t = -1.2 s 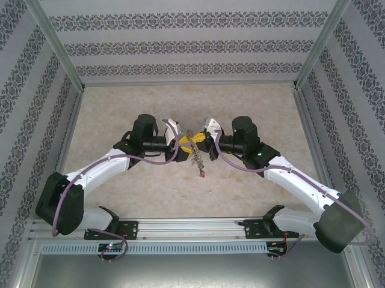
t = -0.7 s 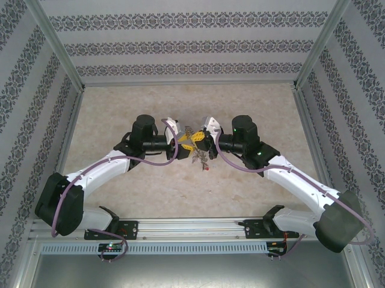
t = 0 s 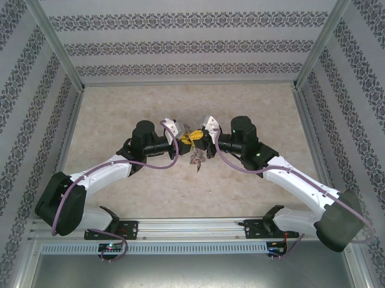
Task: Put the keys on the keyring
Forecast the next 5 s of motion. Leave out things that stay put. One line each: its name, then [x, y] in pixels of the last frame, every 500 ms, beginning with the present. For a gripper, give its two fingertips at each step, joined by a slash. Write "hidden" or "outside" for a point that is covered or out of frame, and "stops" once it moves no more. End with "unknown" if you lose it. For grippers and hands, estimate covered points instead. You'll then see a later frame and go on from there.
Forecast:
large metal keyring with keys: [194, 146] [196, 148] [194, 146] [191, 147] [191, 149] [191, 151] [185, 144] [178, 137] [172, 130] [175, 132] [202, 141]
robot's left gripper: [192, 136]/[195, 142] [190, 132]/[197, 147] [193, 137]/[195, 141] [192, 141]/[193, 142] [190, 142]/[190, 143] [188, 144]/[188, 144] [185, 129]/[185, 130] [177, 118]/[177, 119] [166, 113]/[165, 114] [164, 111]/[164, 112] [202, 131]/[202, 132]
robot's right gripper: [189, 137]/[190, 137] [190, 136]/[190, 136] [190, 136]/[190, 136] [191, 136]/[192, 135] [194, 142]/[194, 142] [192, 141]/[192, 141] [196, 142]/[199, 135] [211, 154]/[215, 146] [216, 160]/[221, 151] [214, 165]/[224, 146] [218, 157]/[232, 141]

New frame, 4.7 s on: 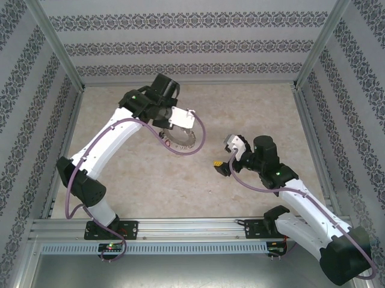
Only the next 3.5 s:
large metal keyring with keys: [179, 136] [218, 145] [206, 145] [194, 147] [200, 154] [203, 156] stops
robot's left gripper: [175, 116]/[174, 116] [209, 134]/[209, 135] [203, 136]/[203, 136] [183, 146]/[184, 151] [155, 140]/[161, 145] [144, 134]/[159, 140] [119, 135]/[140, 138] [120, 139]/[140, 141]
robot's right gripper: [214, 161]/[227, 143] [217, 159]/[229, 144] [214, 150]/[214, 148] [210, 146]/[211, 145] [208, 158]/[208, 155] [223, 176]/[220, 157] [246, 141]/[267, 134] [250, 138]/[271, 138]

